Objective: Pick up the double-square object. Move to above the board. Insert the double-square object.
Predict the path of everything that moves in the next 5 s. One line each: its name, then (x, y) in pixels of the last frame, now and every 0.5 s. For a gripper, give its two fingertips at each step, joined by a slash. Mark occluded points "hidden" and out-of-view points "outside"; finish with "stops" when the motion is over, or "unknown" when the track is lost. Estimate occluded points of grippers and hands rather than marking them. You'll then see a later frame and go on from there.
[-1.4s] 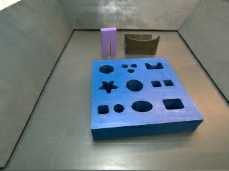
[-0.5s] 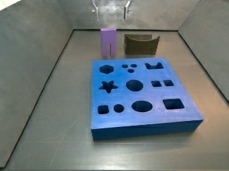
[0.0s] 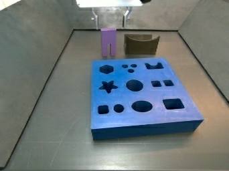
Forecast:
purple double-square peg: (109, 42) (109, 41) (108, 40) (108, 39) (108, 38) (109, 34) (111, 27) (113, 20) (118, 8) (120, 2) (118, 1)
gripper: (123, 28)/(100, 29) (121, 36)/(99, 37) (114, 37)/(104, 38) (114, 34)/(104, 34) (114, 34)/(104, 34) (114, 34)/(104, 35) (113, 34)/(104, 35) (117, 18)/(107, 19) outside outside outside

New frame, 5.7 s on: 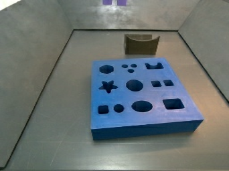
purple double-square peg: (115, 2) (113, 2) (123, 5) (131, 8) (137, 16) (142, 24) (150, 35) (159, 41) (167, 42) (171, 43) (173, 56)
gripper: outside outside outside outside (147, 5)/(128, 5) (153, 18)/(134, 18) (161, 29)/(142, 29) (168, 34)/(150, 35) (178, 34)/(161, 35) (181, 36)/(164, 37) (182, 48)/(166, 50)

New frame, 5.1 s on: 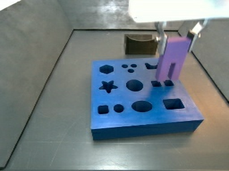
purple double-square peg: (173, 59) (173, 59) (172, 59) (172, 59) (171, 57) (171, 56) (171, 55) (170, 56) (171, 60) (171, 65) (169, 69)
gripper: (182, 52)/(166, 53) (184, 54)/(169, 55) (181, 54)/(167, 55) (180, 52)/(166, 53) (180, 50)/(166, 51) (180, 49)/(166, 50) (179, 48)/(165, 49) (178, 49)/(164, 50) (179, 53)/(164, 55) (181, 57)/(165, 59) (179, 61)/(164, 62)

